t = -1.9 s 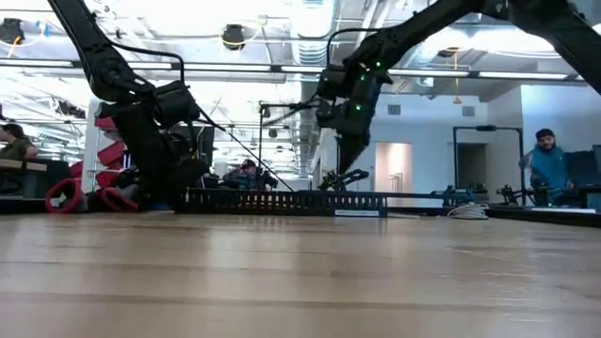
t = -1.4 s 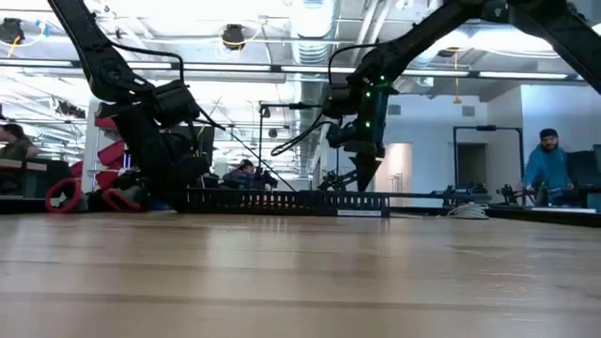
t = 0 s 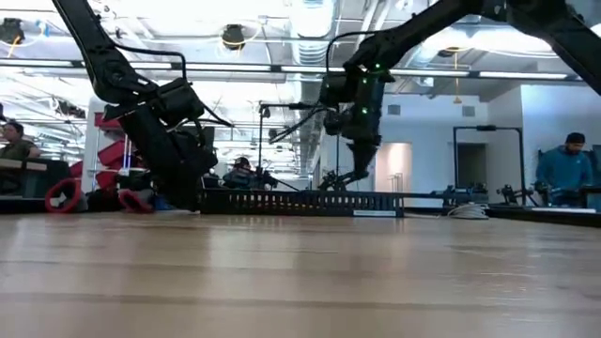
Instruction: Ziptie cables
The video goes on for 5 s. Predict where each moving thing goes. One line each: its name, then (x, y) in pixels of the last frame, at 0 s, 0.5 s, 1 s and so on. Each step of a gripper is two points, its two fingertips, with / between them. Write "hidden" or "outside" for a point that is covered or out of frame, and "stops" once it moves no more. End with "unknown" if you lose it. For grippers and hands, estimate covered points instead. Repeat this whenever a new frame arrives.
left gripper: (194, 209)/(201, 204) (195, 209)/(201, 204) (195, 209)/(202, 204) (197, 208)/(203, 203) (197, 207)/(204, 203) (198, 207)/(205, 203) (204, 204)/(212, 199) (231, 191)/(237, 188) (299, 184)/(292, 182) (296, 200)/(291, 194) (297, 199)/(292, 193)
right gripper: (357, 179)/(361, 178) (349, 185)/(353, 185) (341, 191)/(345, 191) (325, 184)/(330, 184) (311, 185)/(316, 185) (303, 192)/(306, 192) (304, 189)/(308, 189) (321, 181)/(325, 181) (334, 191)/(338, 191) (320, 194)/(325, 194) (319, 195)/(323, 195)

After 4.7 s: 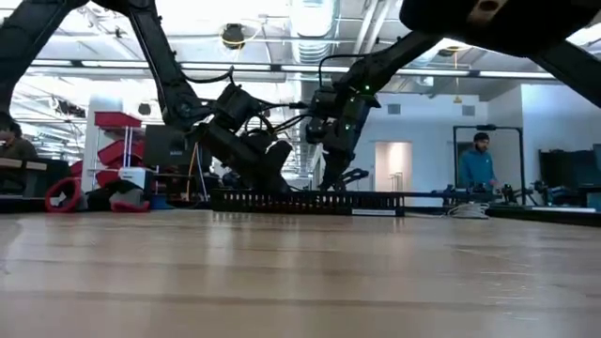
left gripper: (293, 200)/(290, 193) (300, 198)/(294, 192) (291, 201)/(288, 194) (297, 200)/(293, 196) (296, 200)/(292, 197) (291, 199)/(287, 197) (286, 199)/(283, 196) (263, 175)/(260, 172) (230, 188)/(233, 184) (207, 208)/(215, 203) (210, 208)/(216, 204)
right gripper: (319, 195)/(324, 195) (318, 195)/(323, 195) (316, 195)/(321, 195) (318, 195)/(323, 195) (321, 196)/(326, 196) (325, 196)/(331, 196) (330, 196)/(335, 196) (326, 196)/(332, 196) (328, 196)/(333, 196) (329, 196)/(334, 196) (318, 174)/(322, 175)

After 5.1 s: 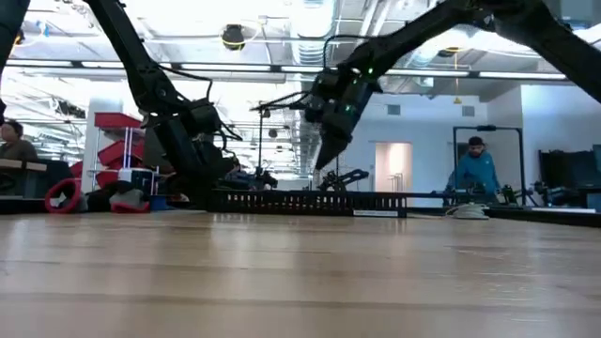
black slotted cable duct: (307, 203) (306, 203) (306, 203) (306, 203) (306, 203) (305, 203) (298, 203) stops
left gripper: (210, 208)/(216, 204) (210, 208)/(216, 204) (210, 208)/(216, 204) (210, 208)/(216, 204) (210, 208)/(216, 204) (208, 208)/(216, 204) (235, 167)/(240, 163) (260, 180)/(266, 176) (261, 199)/(269, 195) (272, 200)/(280, 196) (263, 186)/(268, 182)
right gripper: (316, 169)/(319, 170) (338, 194)/(343, 194) (330, 195)/(334, 195) (342, 170)/(346, 170) (367, 194)/(371, 194) (362, 194)/(365, 194) (353, 194)/(357, 194) (350, 194)/(354, 194) (349, 194)/(352, 194) (344, 194)/(348, 194) (342, 194)/(346, 194)

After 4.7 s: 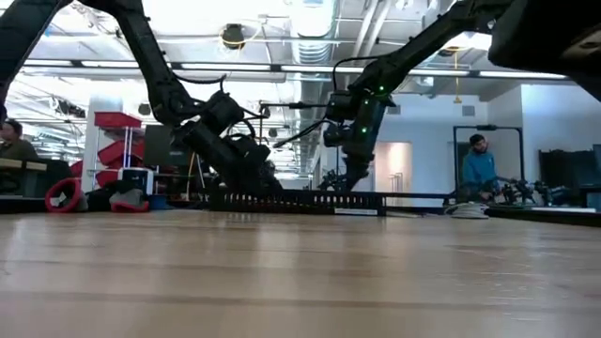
black slotted cable duct: (296, 202) (294, 202) (295, 203) (282, 202) (275, 202) (276, 202) (290, 203) (294, 203) (295, 203) (302, 203) (318, 203)
left gripper: (276, 201)/(284, 196) (246, 185)/(253, 181) (191, 200)/(205, 198) (197, 200)/(207, 197) (208, 203)/(219, 199) (215, 184)/(222, 180) (185, 193)/(193, 188) (182, 201)/(191, 196) (188, 206)/(198, 201) (197, 208)/(205, 204) (208, 208)/(214, 204)
right gripper: (343, 194)/(347, 194) (343, 194)/(347, 194) (347, 195)/(351, 195) (333, 195)/(338, 195) (323, 187)/(328, 187) (318, 188)/(323, 189) (335, 192)/(340, 192) (335, 192)/(340, 192) (329, 192)/(333, 192) (323, 188)/(328, 189) (332, 184)/(337, 184)

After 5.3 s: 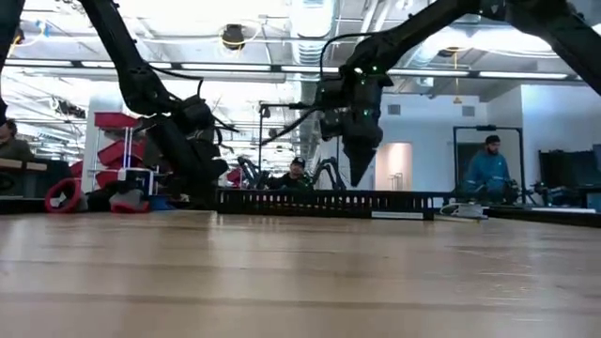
black slotted cable duct: (326, 204) (325, 204) (325, 204) (328, 204) (329, 204) (329, 204) (328, 204) (325, 204) (317, 204) (310, 203) (303, 203)
left gripper: (212, 208)/(218, 204) (212, 208)/(218, 204) (213, 208)/(219, 204) (216, 208)/(222, 204) (215, 207)/(223, 203) (256, 149)/(258, 146) (277, 196)/(281, 192) (281, 200)/(285, 196) (275, 200)/(280, 196) (267, 201)/(273, 197) (261, 202)/(268, 197)
right gripper: (352, 186)/(356, 186) (353, 192)/(357, 192) (348, 193)/(352, 193) (341, 182)/(345, 181) (338, 192)/(342, 192) (338, 192)/(342, 192) (337, 192)/(341, 192) (335, 192)/(339, 192) (329, 191)/(338, 192) (322, 189)/(344, 190) (321, 187)/(345, 189)

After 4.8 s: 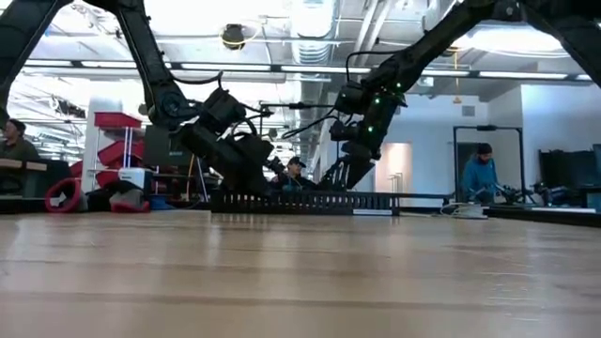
left gripper: (263, 202)/(269, 197) (259, 202)/(266, 197) (254, 197)/(261, 193) (248, 186)/(254, 182) (243, 175)/(247, 171) (205, 194)/(214, 190) (197, 201)/(207, 197) (197, 201)/(208, 197) (202, 197)/(211, 193) (211, 186)/(218, 181) (236, 181)/(242, 176)
right gripper: (317, 187)/(347, 190) (327, 187)/(342, 188) (333, 188)/(339, 188) (333, 189)/(339, 190) (333, 190)/(338, 191) (345, 193)/(350, 194) (345, 193)/(350, 193) (341, 192)/(346, 192) (336, 182)/(340, 183) (334, 184)/(339, 184) (335, 189)/(340, 189)

